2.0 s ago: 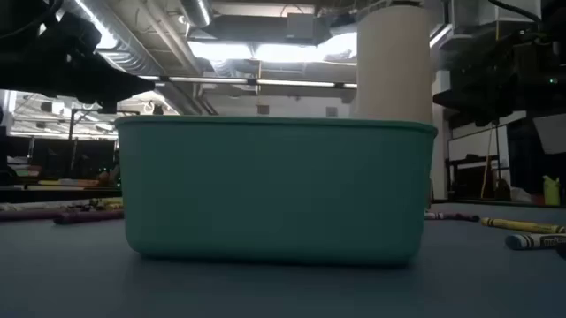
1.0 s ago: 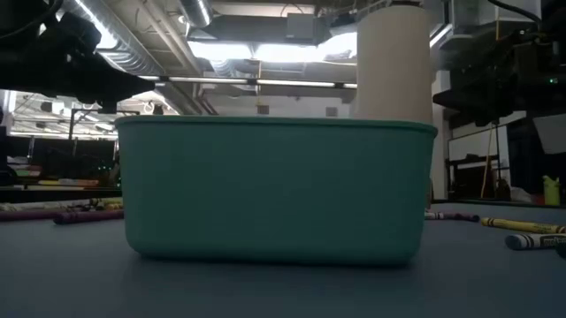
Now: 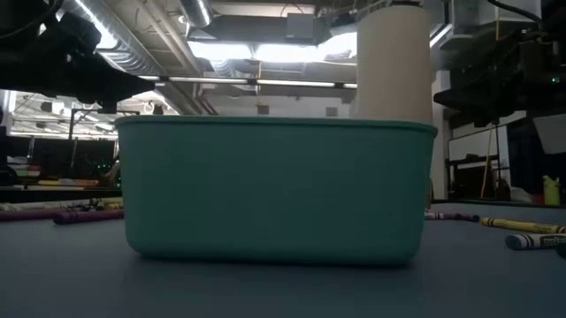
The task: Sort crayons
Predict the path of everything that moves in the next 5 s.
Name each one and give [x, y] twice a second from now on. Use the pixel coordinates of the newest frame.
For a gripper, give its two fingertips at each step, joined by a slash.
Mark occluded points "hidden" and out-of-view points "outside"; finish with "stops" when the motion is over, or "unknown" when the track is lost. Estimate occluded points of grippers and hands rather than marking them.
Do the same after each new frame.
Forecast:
robot's right gripper: [435, 96]/[435, 96] [436, 77]/[434, 82] [438, 62]/[434, 73] [418, 59]/[416, 69] [377, 115]/[381, 114] [366, 157]/[369, 150] [391, 188]/[391, 181] [394, 191]/[393, 186] [400, 207]/[398, 203] stops

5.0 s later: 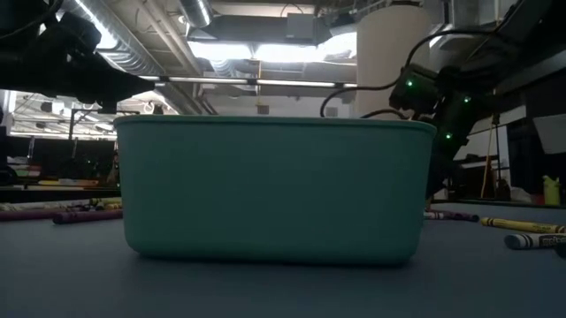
robot's left gripper: [154, 84]/[154, 84] [154, 84]/[154, 84] [154, 84]/[154, 84] [154, 84]/[154, 84] [154, 84]/[154, 84] [154, 84]/[154, 84] [154, 84]/[154, 84] [154, 84]/[154, 84] [154, 85]/[154, 85] [156, 81]/[157, 76] [160, 107]/[164, 103]
robot's right gripper: [398, 209]/[395, 206] [399, 209]/[395, 207] [397, 208]/[396, 207] [396, 207]/[396, 207] [359, 166]/[359, 166] [311, 118]/[311, 118] [287, 139]/[287, 139] [285, 140]/[286, 140] [285, 140]/[286, 140] [285, 140]/[286, 140] [289, 116]/[290, 118]

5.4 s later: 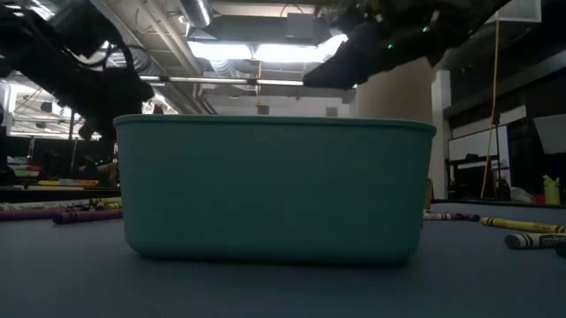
robot's left gripper: [153, 149]/[159, 147] [139, 189]/[145, 188] [129, 205]/[135, 205] [130, 206]/[132, 206] [135, 204]/[135, 204] [169, 173]/[170, 173] [221, 112]/[221, 111] [254, 107]/[254, 107] [269, 135]/[270, 135] [281, 134]/[284, 134] [279, 137]/[284, 137]
robot's right gripper: [305, 74]/[304, 78] [342, 96]/[340, 99] [354, 109]/[351, 112] [354, 109]/[351, 112] [354, 109]/[351, 112] [355, 110]/[352, 112] [355, 110]/[352, 112] [355, 110]/[352, 112] [355, 109]/[352, 112] [358, 112]/[355, 115] [367, 119]/[365, 124]

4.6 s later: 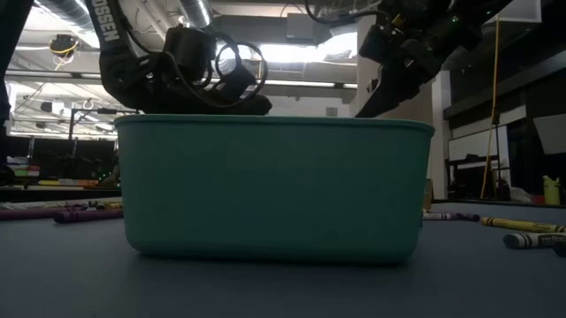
robot's left gripper: [281, 134]/[284, 134] [279, 137]/[284, 137] [279, 137]/[284, 137] [280, 137]/[284, 137] [279, 137]/[284, 137] [279, 137]/[284, 137] [279, 137]/[284, 137] [279, 137]/[284, 137] [280, 129]/[284, 128] [272, 103]/[276, 102] [223, 123]/[226, 121]
robot's right gripper: [359, 113]/[356, 116] [370, 122]/[368, 126] [386, 158]/[385, 161] [397, 184]/[395, 185] [405, 196]/[403, 196] [406, 198]/[404, 198] [404, 212]/[401, 212] [399, 210]/[398, 210] [378, 192]/[378, 192] [337, 144]/[337, 144] [301, 136]/[301, 136]

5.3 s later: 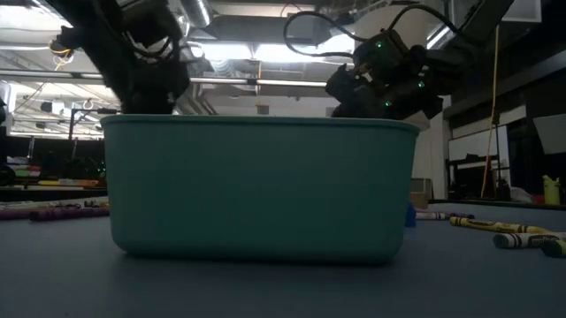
olive green crayon: hidden hidden hidden hidden hidden hidden hidden hidden hidden [235, 106] [263, 121]
robot's left gripper: [177, 154]/[180, 153] [140, 171]/[143, 171] [127, 175]/[131, 174] [120, 180]/[124, 180] [108, 204]/[112, 205] [106, 209]/[108, 209] [107, 209]/[107, 209] [132, 191]/[132, 191] [175, 159]/[175, 159] [231, 110]/[231, 109] [259, 125]/[259, 125]
robot's right gripper: [301, 145]/[301, 146] [300, 144]/[300, 144] [300, 144]/[300, 144] [301, 142]/[300, 146] [301, 142]/[300, 146] [300, 128]/[298, 135] [313, 83]/[309, 92] [350, 73]/[346, 83] [380, 99]/[376, 106] [405, 121]/[401, 128] [428, 140]/[430, 147]

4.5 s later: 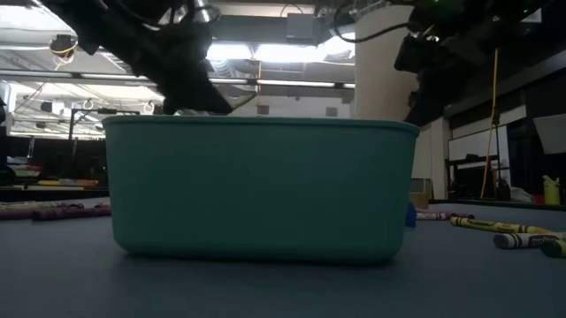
dark purple crayon: [449, 216] [449, 216] [449, 216] [449, 216] [449, 216] [449, 216] [450, 216] [452, 216] [453, 216] [446, 192] [376, 130]
olive green crayon: [235, 106] [263, 121] hidden hidden hidden hidden hidden hidden hidden hidden hidden
robot's left gripper: [231, 110]/[231, 109] [259, 125]/[259, 125] [260, 158]/[261, 157] [260, 157]/[261, 157] [260, 157]/[261, 157] [260, 157]/[262, 157] [260, 157]/[262, 156] [260, 157]/[262, 156] [260, 155]/[262, 154] [260, 116]/[261, 113] [225, 107]/[225, 103]
robot's right gripper: [405, 121]/[401, 128] [428, 140]/[430, 147] [443, 152]/[449, 157] [453, 170]/[461, 174] [451, 177]/[457, 183] [452, 191]/[458, 193] [453, 218]/[460, 217] [455, 219]/[461, 218] [457, 218]/[457, 218] [454, 194]/[454, 193] [385, 130]/[385, 130]

